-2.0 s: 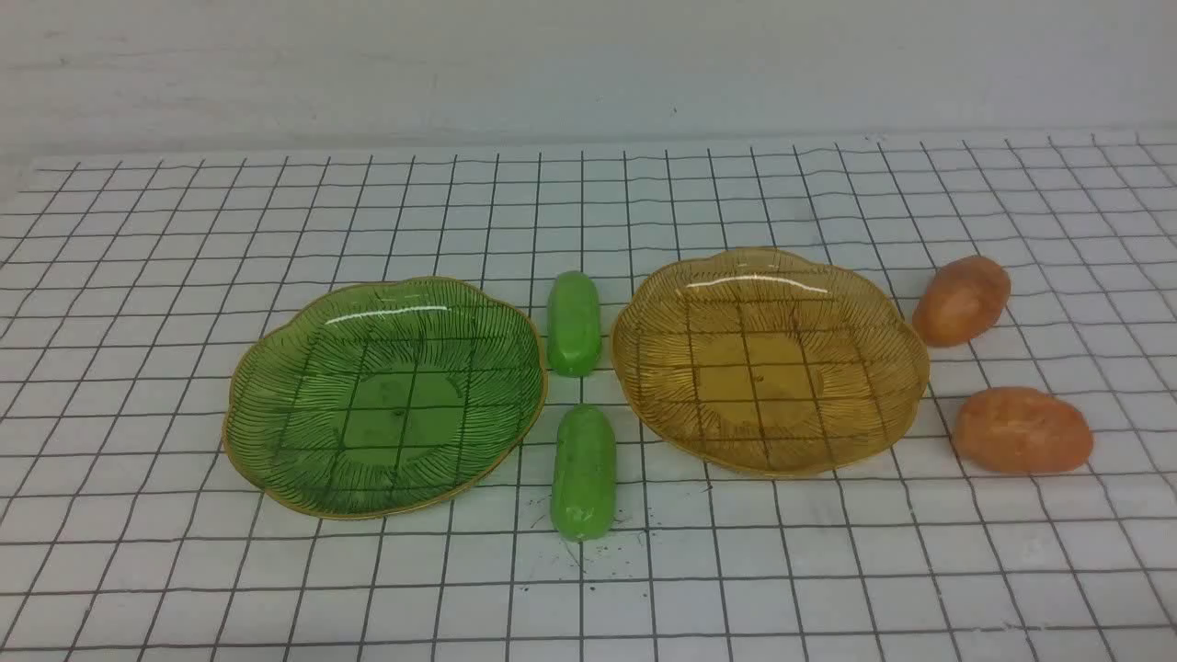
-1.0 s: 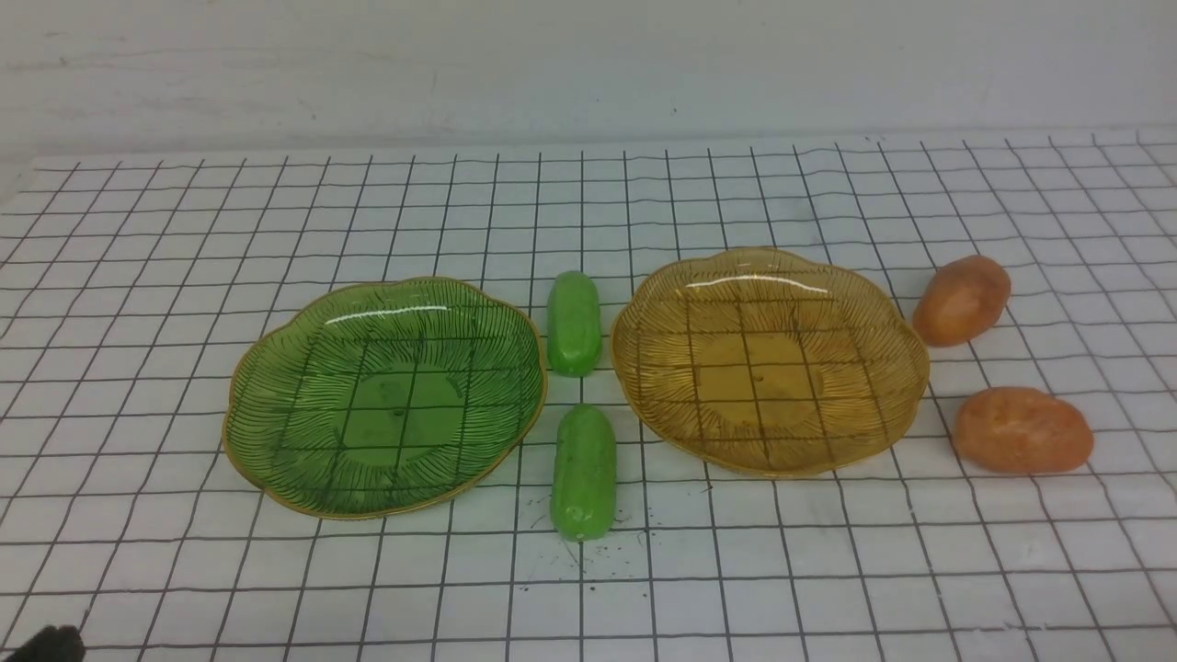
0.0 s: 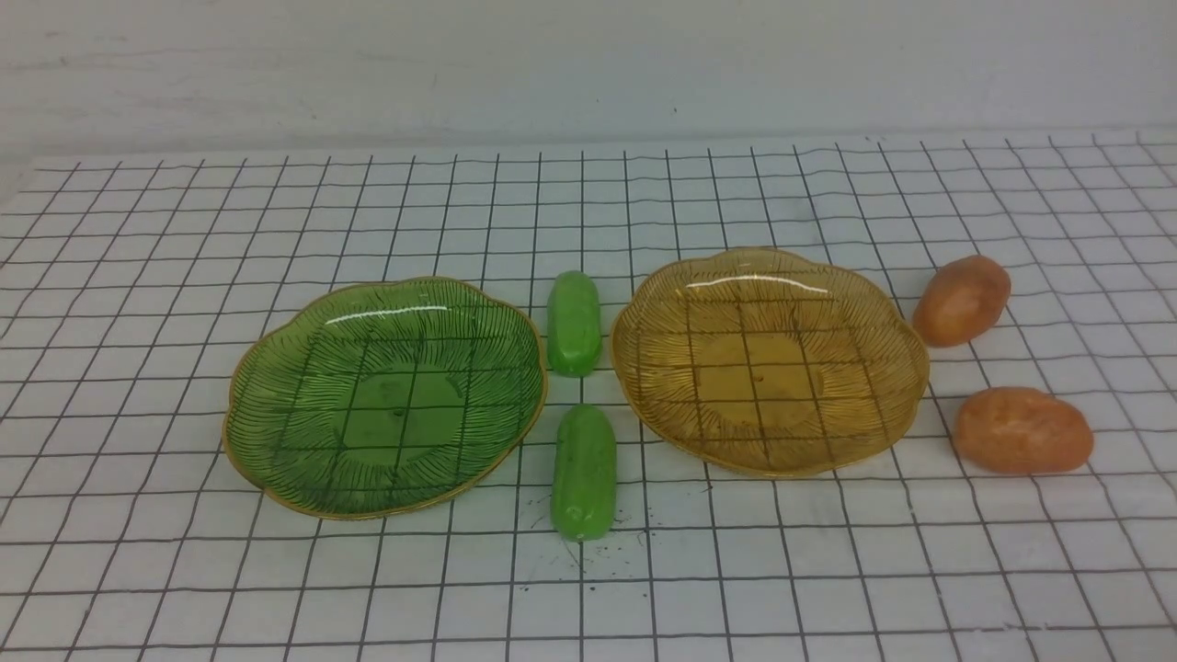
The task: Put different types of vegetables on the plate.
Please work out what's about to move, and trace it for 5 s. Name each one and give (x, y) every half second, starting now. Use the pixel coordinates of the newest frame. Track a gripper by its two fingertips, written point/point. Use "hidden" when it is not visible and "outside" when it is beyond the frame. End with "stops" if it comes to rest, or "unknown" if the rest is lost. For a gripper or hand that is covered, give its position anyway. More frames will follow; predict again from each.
green cucumber: (585, 473) (585, 473) (585, 473) (585, 473) (568, 464) (481, 422) (394, 380) (365, 429) (360, 443) stops
robot's left gripper: outside (252, 542)/(252, 542) (551, 447)/(551, 447) (552, 459)/(612, 475) (553, 484)/(625, 499) (555, 517)/(610, 527) (425, 378)/(485, 383) (328, 439)/(393, 446) (470, 246)/(516, 242) (561, 279)/(590, 281) (551, 292)/(617, 297)
robot's right gripper: outside outside outside outside (1159, 533)/(1160, 533) stops

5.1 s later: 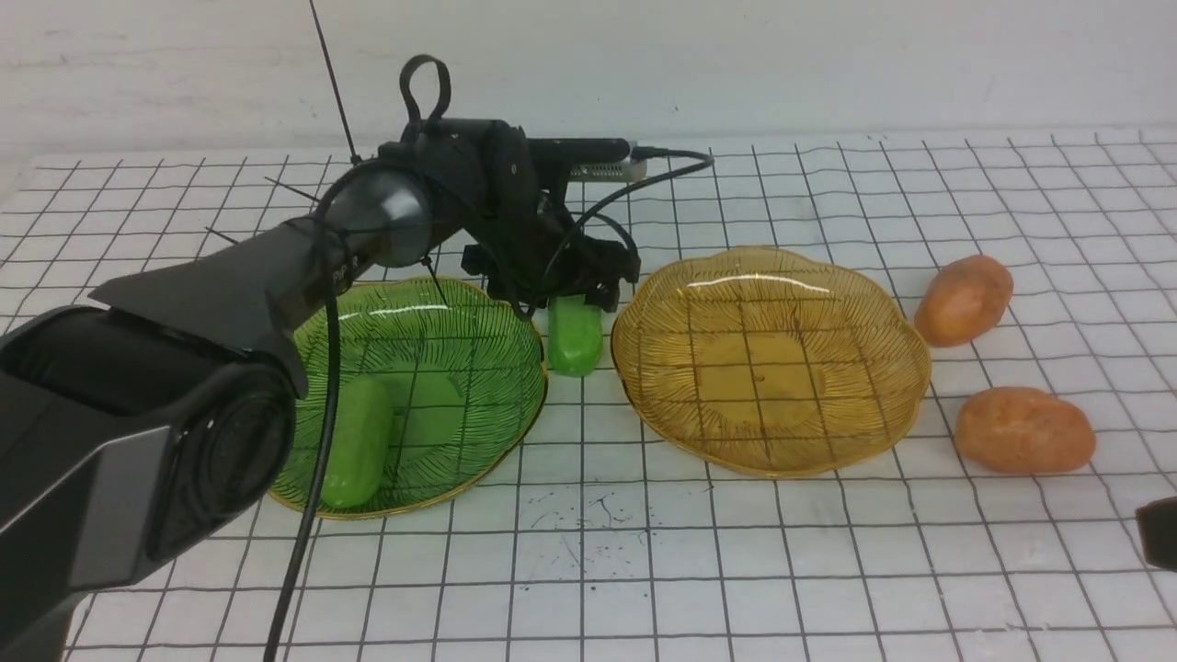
green cucumber: (576, 324) (585, 246) (463, 219) (449, 366) (426, 403) stops
brown potato: (1024, 430) (1024, 430) (1024, 430) (1024, 430) (1024, 430) (1024, 430) (1023, 426) (1024, 421) (957, 402) (780, 344) (752, 366)
robot's left gripper: (554, 297)/(614, 301) (573, 228)/(620, 230) (453, 199)/(505, 201) (437, 356)/(487, 359) (411, 313)/(468, 320) (344, 291)/(344, 291) (305, 278)/(305, 278) stops
robot's right gripper: (1153, 531)/(1153, 531) (1153, 531)/(1153, 531) (1152, 531)/(1153, 531) (1159, 520)/(1160, 520) outside (1054, 386)/(1102, 374) (1002, 443)/(1064, 390) (988, 444)/(1044, 395) (964, 357)/(1036, 337) (748, 330)/(814, 329) (747, 278)/(827, 280)

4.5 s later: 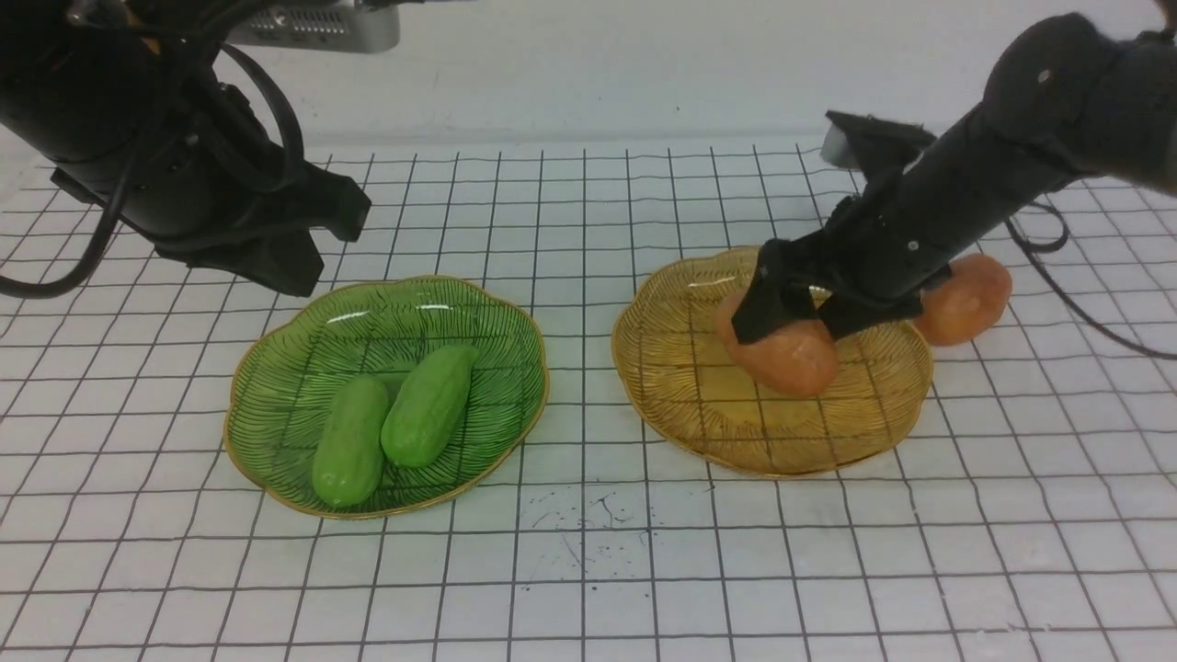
brown potato: (780, 344) (752, 366) (725, 388) (723, 399) (726, 391) (723, 395) (723, 395) (719, 398) stops
brown potato: (962, 300) (962, 300) (962, 300) (962, 300) (942, 279) (894, 224) (865, 291) (830, 335) (791, 364) (783, 370) (783, 370)
robot's left gripper: (305, 278)/(305, 278) (305, 278)/(305, 278) (305, 278)/(305, 278) (305, 278)/(305, 278) (305, 278)/(305, 278) (303, 276)/(303, 276) (218, 285)/(218, 285) (98, 339)/(98, 339) (89, 428)/(89, 428) (139, 456)/(139, 456) (17, 421)/(17, 421)
robot's right gripper: (748, 330)/(814, 329) (747, 278)/(827, 280) (960, 187)/(1057, 209) (939, 249)/(1016, 291) (937, 260)/(997, 291) (843, 215)/(910, 227) (792, 273)/(876, 280) (949, 154)/(1013, 152) outside outside outside

